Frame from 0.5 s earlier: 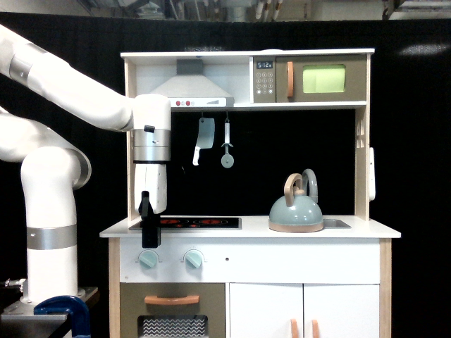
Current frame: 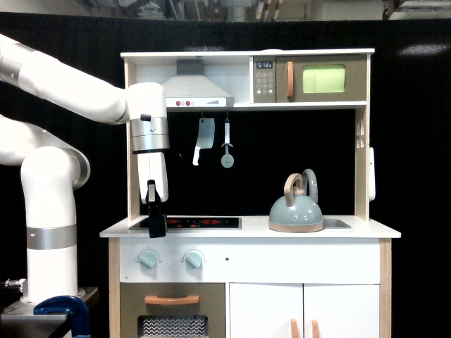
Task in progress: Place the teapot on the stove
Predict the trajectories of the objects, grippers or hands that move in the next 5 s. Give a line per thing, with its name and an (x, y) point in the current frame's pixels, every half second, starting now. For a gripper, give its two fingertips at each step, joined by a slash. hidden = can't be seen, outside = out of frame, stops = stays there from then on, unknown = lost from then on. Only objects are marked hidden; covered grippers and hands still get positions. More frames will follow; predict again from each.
gripper: (161, 227)/(158, 233) (195, 207)/(213, 211) (221, 192)/(251, 195) (242, 187)/(277, 191) (250, 184)/(288, 189) (250, 185)/(288, 190) (256, 184)/(293, 190) (264, 185)/(299, 190) (272, 185)/(307, 190) (287, 190)/(295, 191) (290, 191)/(290, 191)

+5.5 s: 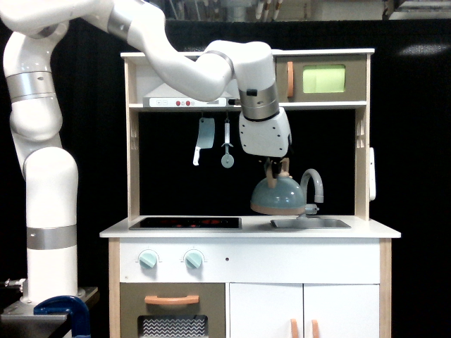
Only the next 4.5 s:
blue-green toy teapot: (278, 189) (229, 190) (195, 192) (180, 192) (167, 198) (166, 196) (164, 199) stops
gripper: (270, 176)/(270, 176) (228, 175)/(228, 175) (190, 177)/(190, 177) (170, 180)/(170, 180) (160, 183)/(160, 183) (156, 184)/(156, 184) (144, 181)/(165, 184) (141, 181)/(168, 185) (144, 169)/(172, 173) (153, 151)/(182, 154)

